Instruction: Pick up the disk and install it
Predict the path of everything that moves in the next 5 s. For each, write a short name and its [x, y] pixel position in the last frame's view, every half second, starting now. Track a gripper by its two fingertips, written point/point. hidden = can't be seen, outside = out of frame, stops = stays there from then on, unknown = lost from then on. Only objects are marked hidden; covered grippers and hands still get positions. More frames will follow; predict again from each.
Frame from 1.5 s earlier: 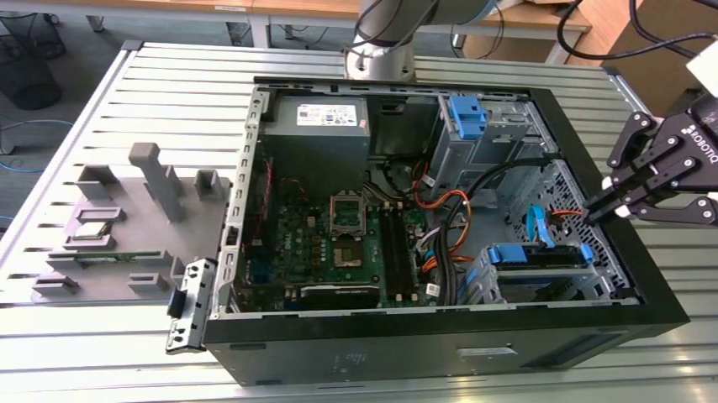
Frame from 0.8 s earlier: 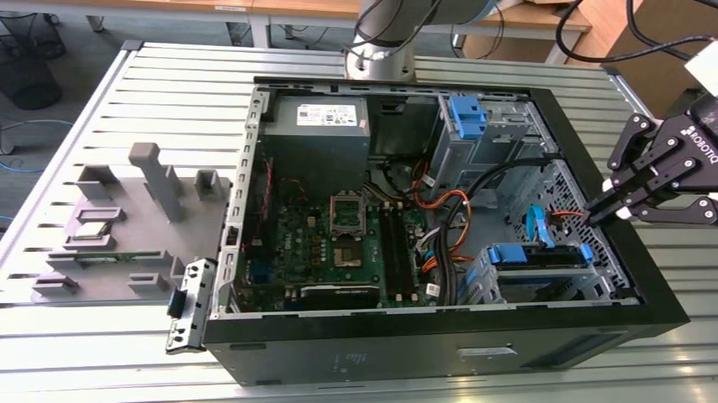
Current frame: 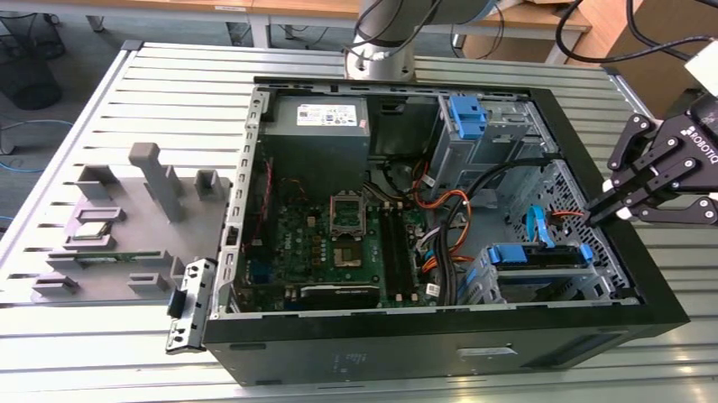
black SATA power connector: [588, 219] [588, 219] [588, 219] [588, 219] [588, 219] [589, 218] [586, 218] [580, 219] [576, 219] [572, 221] [569, 223]
gripper: [598, 210]/[603, 221] [598, 211]/[603, 220] [599, 213]/[602, 219] [599, 213]/[603, 219] [600, 213]/[603, 219] [602, 211]/[605, 217] [600, 211]/[603, 216] [591, 211]/[594, 217] [588, 212]/[591, 218] [591, 214]/[594, 219] [584, 215]/[587, 221]

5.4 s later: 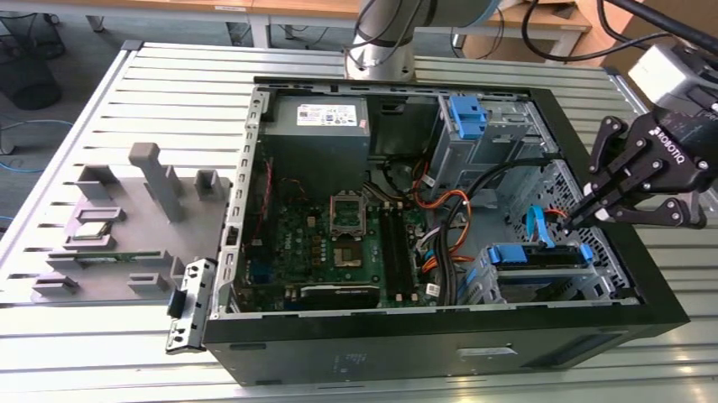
gripper: [582, 216]/[585, 222] [584, 217]/[587, 223] [581, 218]/[584, 224] [577, 219]/[580, 224] [576, 219]/[579, 225] [577, 221]/[580, 227] [574, 223]/[577, 229] [577, 227]/[580, 233] [576, 229]/[579, 235] stops

